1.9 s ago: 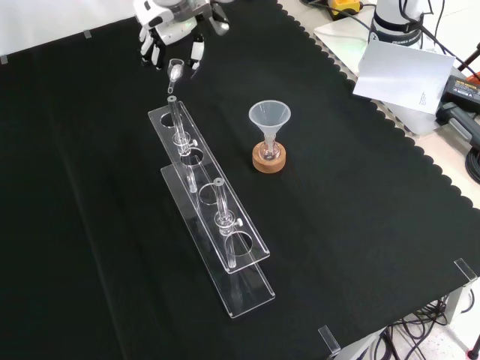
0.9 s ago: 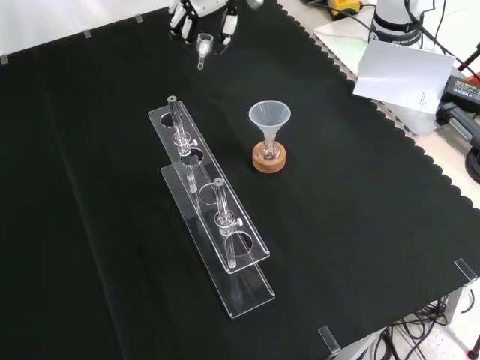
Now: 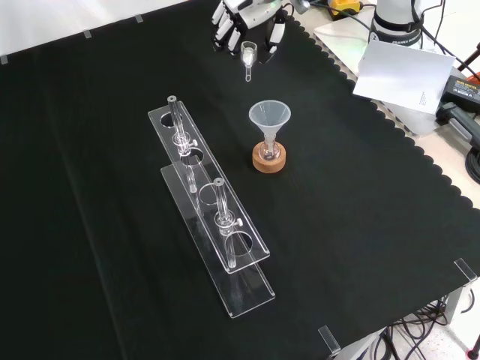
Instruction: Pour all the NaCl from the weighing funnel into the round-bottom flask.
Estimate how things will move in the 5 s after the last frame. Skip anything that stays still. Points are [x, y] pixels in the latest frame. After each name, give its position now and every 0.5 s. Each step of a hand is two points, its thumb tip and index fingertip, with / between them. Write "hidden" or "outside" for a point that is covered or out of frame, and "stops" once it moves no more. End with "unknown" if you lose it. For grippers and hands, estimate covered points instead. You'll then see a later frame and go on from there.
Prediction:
glass weighing funnel: [248, 58] [252, 66] [256, 74] [258, 77] [259, 78] [260, 80] [261, 80] stops
five-fingered robot hand: [267, 57]/[234, 54] [270, 64]/[238, 63] [274, 71]/[242, 72] [276, 73]/[244, 75] [278, 74]/[245, 76] [278, 73]/[245, 77] [279, 73]/[246, 78] [279, 72]/[247, 79] stops

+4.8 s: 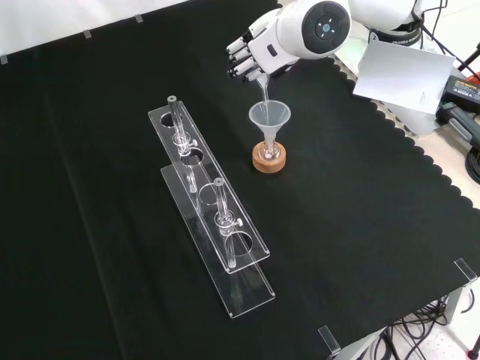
glass weighing funnel: [263, 83] [262, 85] [261, 87] [261, 89] [261, 90] [262, 91] [262, 92] [262, 92] [262, 92] [260, 90] [258, 87]
five-fingered robot hand: [280, 72]/[247, 81] [278, 73]/[247, 84] [277, 74]/[246, 86] [276, 75]/[245, 88] [276, 75]/[246, 89] [275, 76]/[246, 91] [275, 76]/[246, 91] [275, 76]/[246, 91] [275, 76]/[246, 91] [274, 76]/[244, 89] [273, 75]/[242, 86]

